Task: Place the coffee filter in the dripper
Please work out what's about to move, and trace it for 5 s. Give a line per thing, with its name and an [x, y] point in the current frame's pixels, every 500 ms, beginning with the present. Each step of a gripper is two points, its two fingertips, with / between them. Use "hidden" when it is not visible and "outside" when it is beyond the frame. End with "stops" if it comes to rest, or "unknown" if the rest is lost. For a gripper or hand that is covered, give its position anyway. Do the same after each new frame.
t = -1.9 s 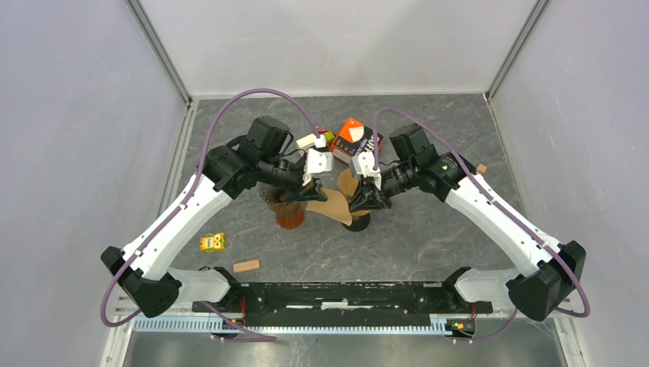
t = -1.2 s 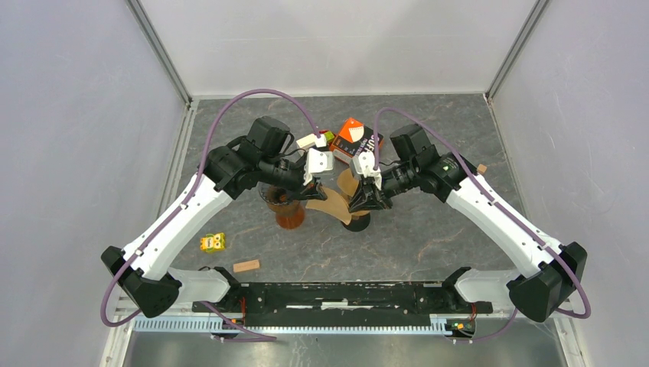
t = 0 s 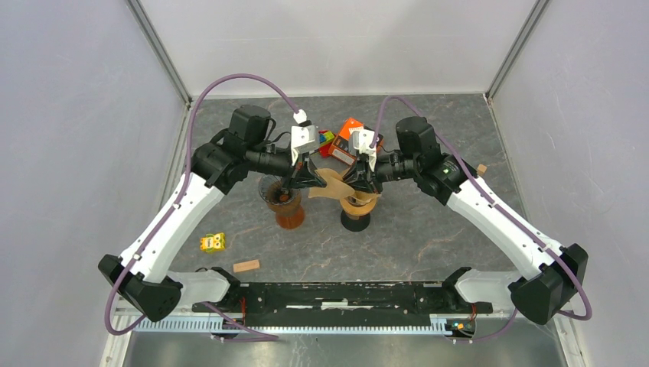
brown paper coffee filter: [331, 186] [331, 189] [331, 178] [331, 149] [334, 130] [337, 118] [339, 120] [338, 121] [338, 122] [338, 123] [340, 128]
robot's left gripper: [327, 184]/[327, 184] [326, 183]/[326, 183] [324, 180]/[324, 183] [300, 129]/[320, 151] [322, 121]/[342, 130] [335, 118]/[351, 123] [338, 122]/[350, 126] [336, 124]/[349, 128] [340, 132]/[349, 137] stops
robot's right gripper: [338, 186]/[338, 184] [341, 193]/[341, 193] [345, 185]/[345, 185] [347, 137]/[347, 137] [346, 128]/[346, 128] [344, 133]/[344, 133] [343, 135]/[343, 135] stops

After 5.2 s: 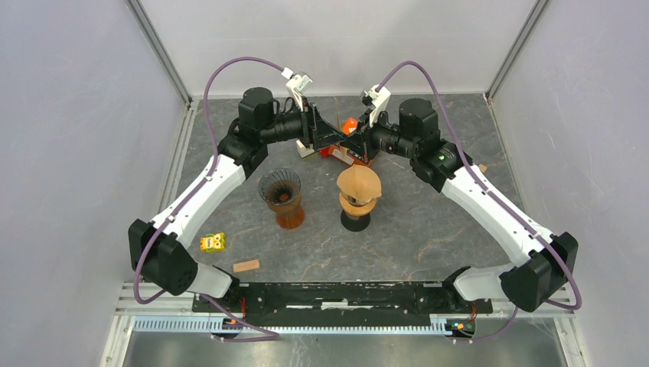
robot's right gripper: [341, 141]/[341, 141] [341, 141]/[341, 141] [344, 140]/[344, 140] [347, 139]/[347, 139] [347, 139]/[347, 139] [347, 138]/[347, 138] [347, 137]/[347, 137] [346, 137]/[346, 137] [351, 131]/[351, 131] stops

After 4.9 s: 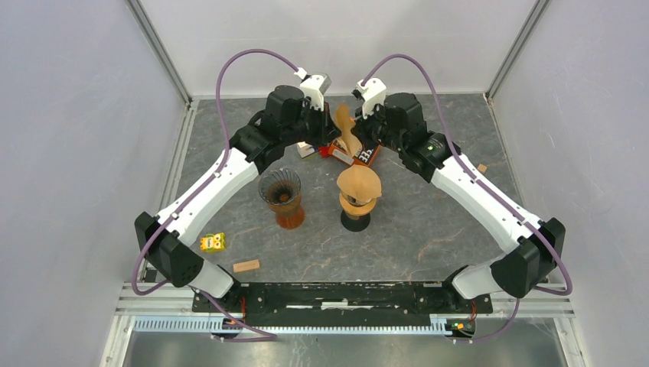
brown paper coffee filter: [347, 128] [349, 125] [350, 124] [352, 124] [352, 125] [351, 127] [349, 131] [348, 134] [347, 134] [345, 135] [328, 144]
robot's left gripper: [341, 133]/[341, 133] [336, 133]/[339, 134] [336, 129]/[349, 132] [338, 122]/[353, 125] [341, 120]/[354, 122] [341, 121]/[351, 121] [335, 121]/[347, 123] [342, 131]/[345, 131] [343, 130]/[343, 130] [338, 131]/[338, 131] [320, 132]/[320, 132]
robot's right gripper: [353, 129]/[353, 129] [357, 126]/[357, 126] [356, 126]/[356, 126] [355, 127]/[355, 127] [354, 128]/[354, 128] [354, 128]/[354, 128] [353, 130]/[353, 130] [353, 130]/[353, 130] [357, 125]/[357, 125] [355, 123]/[355, 123] [333, 143]/[342, 132]

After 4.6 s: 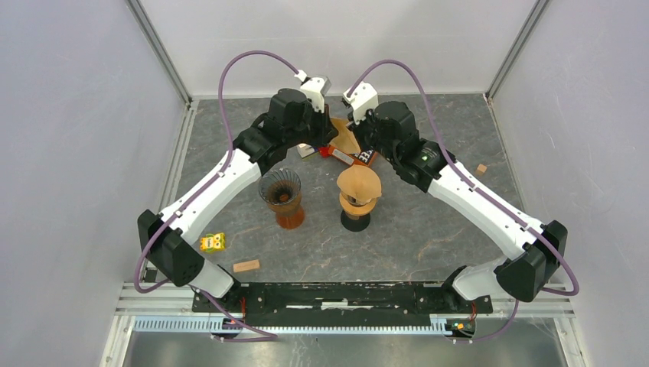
brown paper coffee filter: [344, 136] [322, 148] [304, 159] [287, 174] [275, 182] [274, 182] [275, 184] stops
robot's left gripper: [337, 131]/[337, 131] [317, 134]/[317, 134] [294, 153]/[294, 153] [279, 181]/[279, 181] [275, 184]/[275, 184] [277, 184]/[277, 184] [278, 187]/[278, 187] [273, 187]/[276, 187] [265, 183]/[271, 185] [257, 182]/[266, 185] [256, 187]/[266, 191]
robot's right gripper: [354, 124]/[354, 124] [329, 147]/[338, 134] [320, 173]/[323, 154] [307, 208]/[299, 184] [294, 214]/[283, 190] [295, 215]/[281, 193] [296, 215]/[281, 194] [299, 207]/[285, 187] [295, 208]/[282, 189] stops

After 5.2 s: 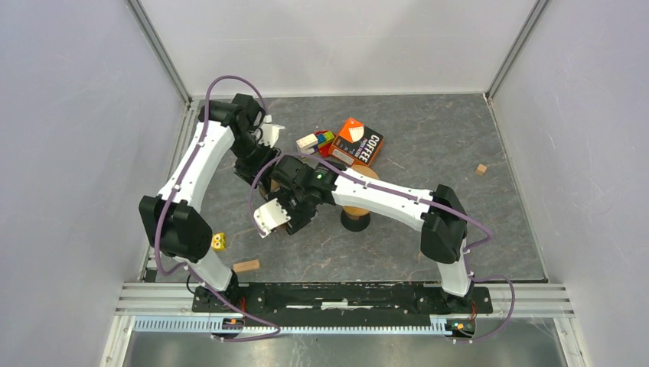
robot's right gripper: [300, 217]/[287, 198] [300, 218]/[286, 199] [296, 217]/[283, 196] [293, 216]/[281, 195] [287, 212]/[279, 194] [281, 210]/[276, 198] [280, 204]/[279, 200] [279, 201]/[278, 199] [282, 204]/[281, 201] [289, 213]/[283, 197] [294, 211]/[287, 192]

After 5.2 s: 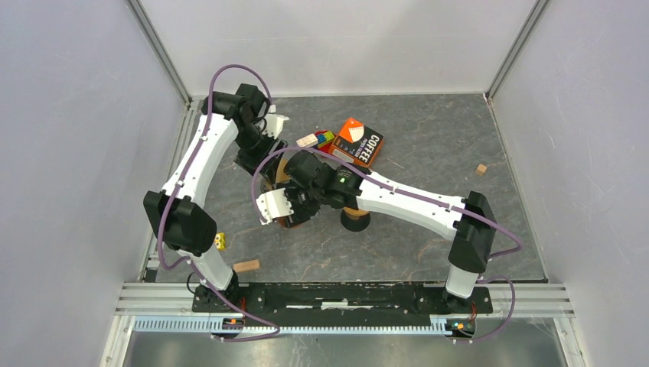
robot's left gripper: [257, 175]/[274, 183] [260, 175]/[278, 183] [259, 177]/[276, 185] [261, 172]/[278, 181] [268, 169]/[286, 180] [268, 171]/[286, 184] [267, 173]/[284, 186] [267, 175]/[285, 188] [265, 170]/[283, 184] [261, 166]/[280, 182] [258, 160]/[276, 177]

